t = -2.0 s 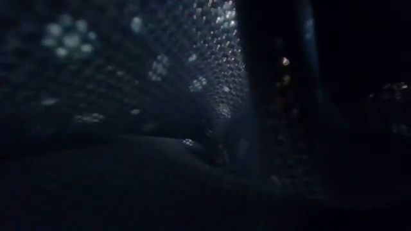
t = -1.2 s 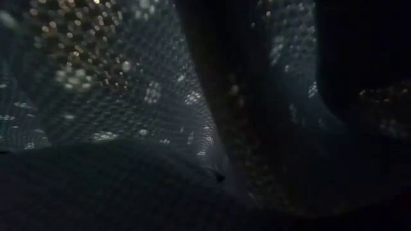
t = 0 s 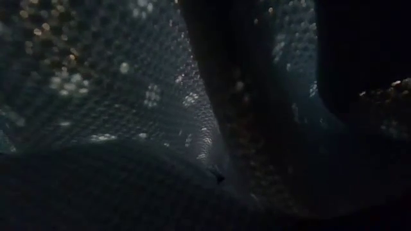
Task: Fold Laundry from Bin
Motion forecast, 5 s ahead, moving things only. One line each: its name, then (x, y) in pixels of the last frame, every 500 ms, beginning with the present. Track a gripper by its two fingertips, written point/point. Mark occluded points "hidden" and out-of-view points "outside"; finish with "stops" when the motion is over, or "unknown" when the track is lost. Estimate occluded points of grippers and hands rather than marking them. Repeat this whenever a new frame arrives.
navy patterned shirt: (205, 116) (205, 116) (205, 116) (205, 116) (205, 116) (220, 95) (235, 75) (253, 67) (259, 74) (265, 85) (268, 98)
robot's left gripper: (138, 154)/(159, 142) (119, 154)/(142, 145) (137, 169)/(168, 155) (169, 175)/(171, 174) (172, 68)/(172, 68) outside outside outside outside (155, 26)/(155, 26) (88, 59)/(88, 59)
robot's right gripper: outside outside outside outside outside outside outside outside outside (365, 21)/(365, 22) outside

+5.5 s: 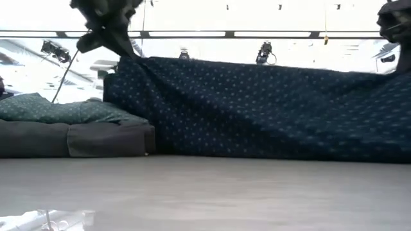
navy patterned shirt: (270, 110) (278, 121) (292, 136) (289, 141) (289, 141) (305, 143) (317, 144) (313, 139) (310, 134) (308, 132) (302, 122)
robot's left gripper: (134, 62)/(134, 62) (154, 87)/(155, 87) (170, 113)/(173, 113) (178, 91)/(185, 85) (203, 132)/(210, 127) (191, 145)/(199, 142) (193, 104)/(196, 98) (221, 76)/(220, 64) (165, 25)/outside (209, 82)/(143, 65) (229, 162)/(204, 180)
robot's right gripper: (404, 79)/(404, 79) (378, 89)/(378, 90) (376, 105)/(380, 105) (345, 109)/(354, 109) (336, 132)/(340, 131) (367, 158)/(370, 158) (305, 88)/(307, 92) (368, 162)/(368, 162) outside outside outside/(396, 182)

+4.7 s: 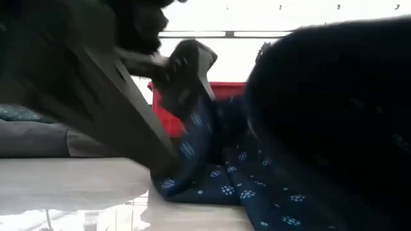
navy patterned shirt: (308, 132) (299, 116) (292, 103) (299, 133) (299, 133) (299, 133) (299, 133) (299, 133) (294, 134) (286, 117) (288, 95)
robot's left gripper: (227, 132)/(171, 151) (214, 125)/(208, 122) (236, 29)/(236, 28) (213, 133)/(216, 129) (219, 76)/(224, 64) (209, 76)/(200, 67) (216, 93)/(209, 76) (244, 35)/(246, 7) (227, 131)/(221, 135) (225, 169)/(226, 170) outside
robot's right gripper: outside/(406, 150) outside (332, 55)/(330, 58) (304, 111)/(308, 128) (283, 63)/(283, 82) (368, 55)/(348, 75) (400, 81)/(353, 94) (355, 50)/(329, 63) (398, 125)/(359, 127) (385, 162)/(382, 162) outside

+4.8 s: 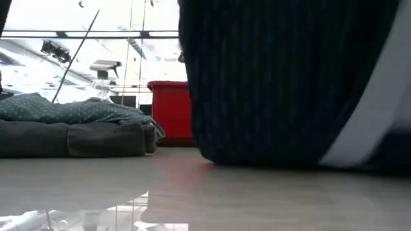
navy patterned shirt: (299, 80) (284, 115) (282, 129) (277, 128) (300, 135) (340, 133) stops
robot's left gripper: (235, 1)/outside (238, 74)/(238, 73) (275, 63)/(278, 55) (267, 21)/outside (247, 43)/(247, 14) (245, 93)/(252, 66) (258, 84)/(267, 57) (257, 85)/(268, 58) (250, 95)/(262, 70) (253, 98)/(264, 77) (256, 43)/(265, 19)
robot's right gripper: outside (353, 82)/(353, 83) (345, 43)/(350, 61) (288, 3)/(293, 20) (295, 119)/(300, 126) (362, 116)/(364, 121) outside outside outside outside outside

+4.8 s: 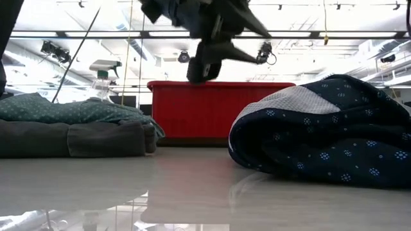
navy patterned shirt: (337, 133) (337, 133) (343, 133) (347, 134) (350, 135) (361, 136) (384, 141) (389, 142) stops
green patterned shirt: (71, 112) (71, 112) (71, 112) (71, 112) (71, 112) (71, 112) (71, 112) (64, 113) (55, 113) (57, 111) (66, 106)
gray trousers: (76, 139) (76, 139) (76, 139) (76, 139) (76, 139) (76, 139) (76, 139) (66, 141) (55, 142) (53, 142) (57, 139)
dark plain garment: hidden (376, 13) (356, 63) (344, 90) (352, 89) (374, 93) (395, 92) (399, 92) stops
robot's left gripper: (257, 67)/(267, 43) (254, 27)/(262, 3) (257, 18)/outside (263, 21)/outside (229, 21)/(235, 3) (168, 69)/(175, 60) (125, 102)/(128, 98) (90, 143)/(91, 143) (6, 150)/(6, 149) (34, 88)/(34, 87) (158, 67)/(166, 62)
robot's right gripper: outside outside (304, 53)/(308, 59) (331, 100)/(341, 113) (304, 17)/(312, 51) (356, 136)/(361, 146) (387, 51)/(394, 73) outside/(279, 17) (260, 17)/(267, 28) (255, 53)/(262, 60) (248, 65)/(253, 71)

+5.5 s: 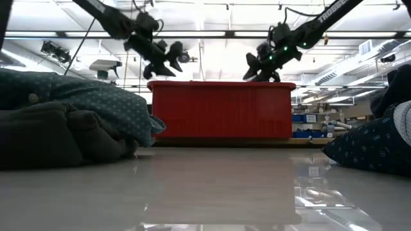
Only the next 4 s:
red plastic bin: (222, 110) (224, 112) (230, 113) (233, 114) (233, 113) (233, 112) (234, 111) (234, 110) (229, 110)
bright blue cloth: hidden hidden hidden hidden hidden hidden (280, 34) (302, 65) (283, 91)
robot's left gripper: (176, 74)/(183, 69) (179, 92)/(186, 88) (178, 93)/(186, 88) (180, 92)/(188, 87) (182, 92)/(189, 87) (191, 85)/(198, 79) (223, 46)/(225, 36) (226, 46)/(227, 33) (205, 82)/(208, 78)
robot's right gripper: (243, 77)/(249, 81) (254, 88)/(261, 93) (271, 83)/(279, 89) (257, 99)/(263, 101) (259, 137)/(267, 137) (259, 112)/(260, 112) (258, 27)/(258, 27) (290, 37)/(290, 38) (263, 87)/(263, 87)

